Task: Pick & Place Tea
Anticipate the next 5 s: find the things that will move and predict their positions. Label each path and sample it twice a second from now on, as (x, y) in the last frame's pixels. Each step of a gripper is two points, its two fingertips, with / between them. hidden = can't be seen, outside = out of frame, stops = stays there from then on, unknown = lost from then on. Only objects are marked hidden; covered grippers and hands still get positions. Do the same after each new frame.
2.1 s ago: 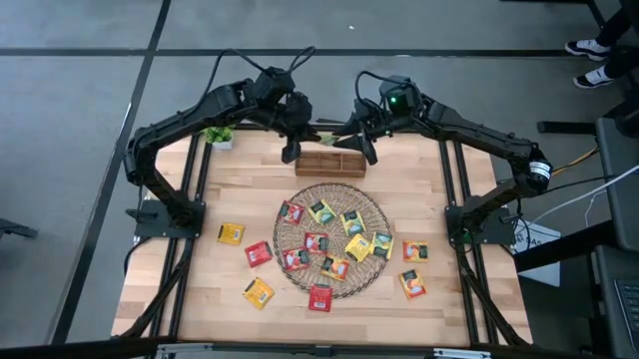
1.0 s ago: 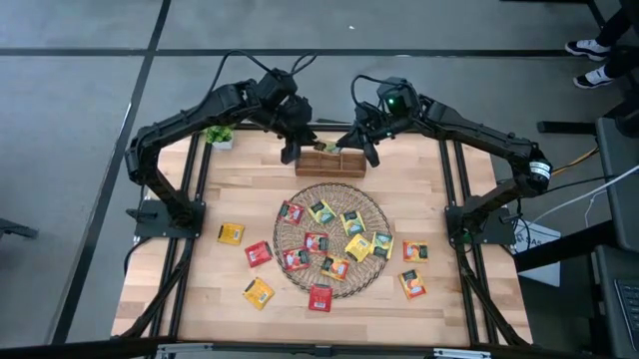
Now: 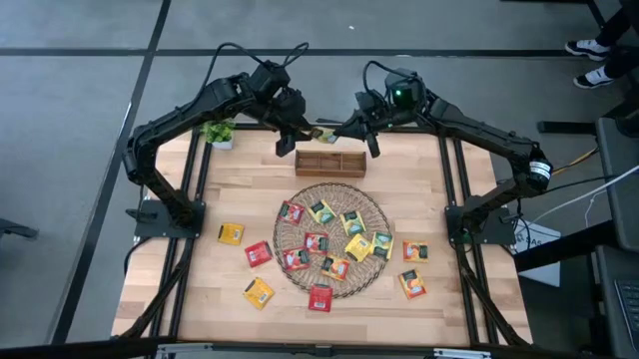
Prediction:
green tea packet: (326, 135) (326, 134) (325, 133) (325, 133) (319, 145) (313, 152) (308, 155) stops
robot's left gripper: (311, 129)/(311, 140) (315, 131)/(315, 138) (314, 135)/(314, 135) (312, 136)/(312, 136) (310, 150)/(310, 150) (306, 154)/(306, 154) (299, 160)/(299, 160) (297, 155)/(297, 155) (298, 157)/(298, 157) (299, 150)/(298, 152) (300, 141)/(300, 144)
robot's right gripper: (333, 134)/(333, 134) (333, 133)/(333, 133) (333, 134)/(333, 133) (362, 128)/(361, 126) (382, 147)/(380, 145) (405, 176)/(401, 175) (402, 176)/(399, 175) stops

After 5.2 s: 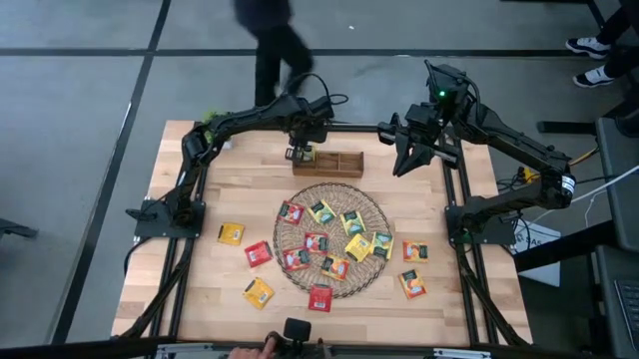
robot's left gripper: (303, 138)/(302, 141) (313, 137)/(313, 140) (314, 153)/(314, 157) (315, 167)/(315, 171) (317, 186)/(317, 190) (311, 185)/(311, 189) (308, 191)/(308, 195) (306, 190)/(305, 194) stops
robot's right gripper: (398, 175)/(395, 174) (369, 164)/(368, 162) (371, 167)/(371, 165) (371, 189)/(371, 187) (369, 197)/(369, 195) (368, 197)/(368, 195) (378, 218)/(378, 216) (386, 225)/(389, 223) (385, 237)/(397, 231) (386, 245)/(398, 240) (383, 246)/(395, 242)

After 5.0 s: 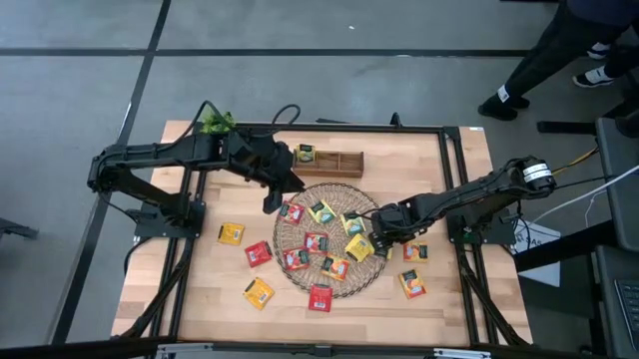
robot's right gripper: (383, 246)/(395, 242) (389, 243)/(401, 239) (387, 243)/(399, 239) (392, 241)/(394, 240) (393, 242)/(394, 242) (399, 235)/(399, 235) (393, 232)/(393, 231) (383, 239)/(395, 234) (387, 240)/(399, 234) stops

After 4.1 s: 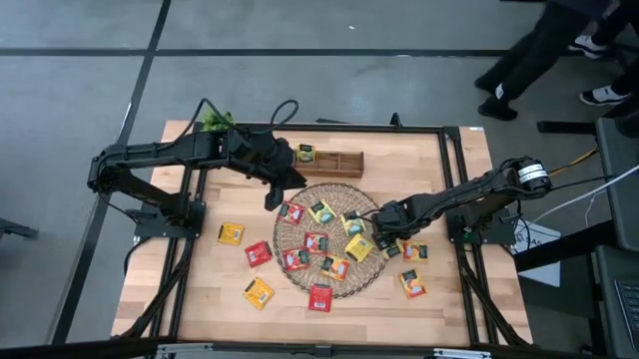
green tea packet: (387, 245) (386, 245) (385, 245) (377, 229) (364, 201) (352, 174) (344, 163) (339, 164) (335, 164) stops
robot's left gripper: (306, 182)/(306, 186) (308, 181)/(308, 185) (308, 181)/(308, 185) (310, 179)/(310, 183) (310, 184)/(310, 190) (310, 169)/(313, 181) (319, 158)/(323, 170) (324, 149)/(329, 160) (325, 150)/(329, 160) (326, 155)/(331, 165) (328, 160)/(328, 162)
robot's right gripper: (388, 241)/(401, 235) (388, 243)/(400, 237) (390, 241)/(390, 241) (386, 231)/(386, 231) (361, 188)/(361, 188) (353, 160)/(353, 160) (344, 153)/(344, 153) (343, 153)/(343, 152) (336, 159)/(336, 159) stops

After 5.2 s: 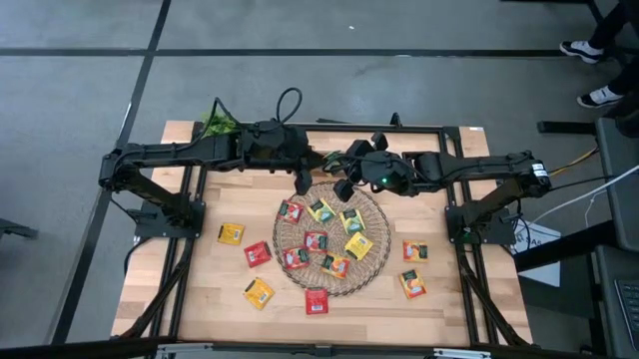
green tea packet: (332, 163) (319, 145) (308, 137) (302, 142) (305, 142) (307, 141) (310, 144) stops
robot's left gripper: (327, 160)/(328, 160) (308, 138)/(308, 138) (297, 135)/(297, 135) (292, 140)/(292, 140) (296, 139)/(296, 139) (296, 137)/(296, 138) (281, 129)/(281, 131) (296, 139)/(296, 143) (311, 140)/(312, 147) (312, 138)/(314, 153) (311, 131)/(314, 144)
robot's right gripper: (335, 158)/(336, 157) (336, 162)/(340, 157) (319, 165)/(325, 152) (316, 153)/(320, 138) (312, 152)/(316, 140) (313, 149)/(313, 149) (316, 154)/(316, 154) (325, 153)/(325, 153) (322, 156)/(322, 156) stops

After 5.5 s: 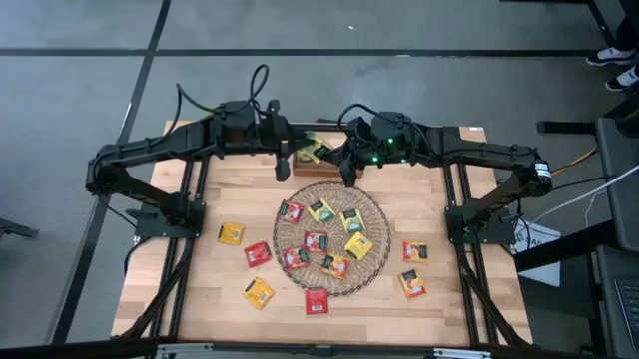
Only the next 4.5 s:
green tea packet: (315, 148) (316, 149) (316, 153) (318, 165) (319, 171) (317, 170) (314, 169) (312, 169) (300, 158) (298, 154)
robot's left gripper: (314, 138)/(314, 141) (316, 140)/(316, 144) (315, 136)/(317, 151) (315, 142)/(315, 155) (314, 151)/(314, 163) (318, 162)/(317, 174) (316, 170)/(315, 176) (307, 166)/(307, 167) (289, 152)/(289, 152) (291, 151)/(291, 151)
robot's right gripper: (321, 158)/(321, 158) (321, 159)/(321, 159) (322, 164)/(322, 164) (327, 174)/(327, 174) (328, 179)/(328, 179) (328, 182)/(328, 182) (328, 182)/(328, 182) (328, 183)/(329, 180) (319, 173)/(320, 165) (317, 155)/(318, 148)

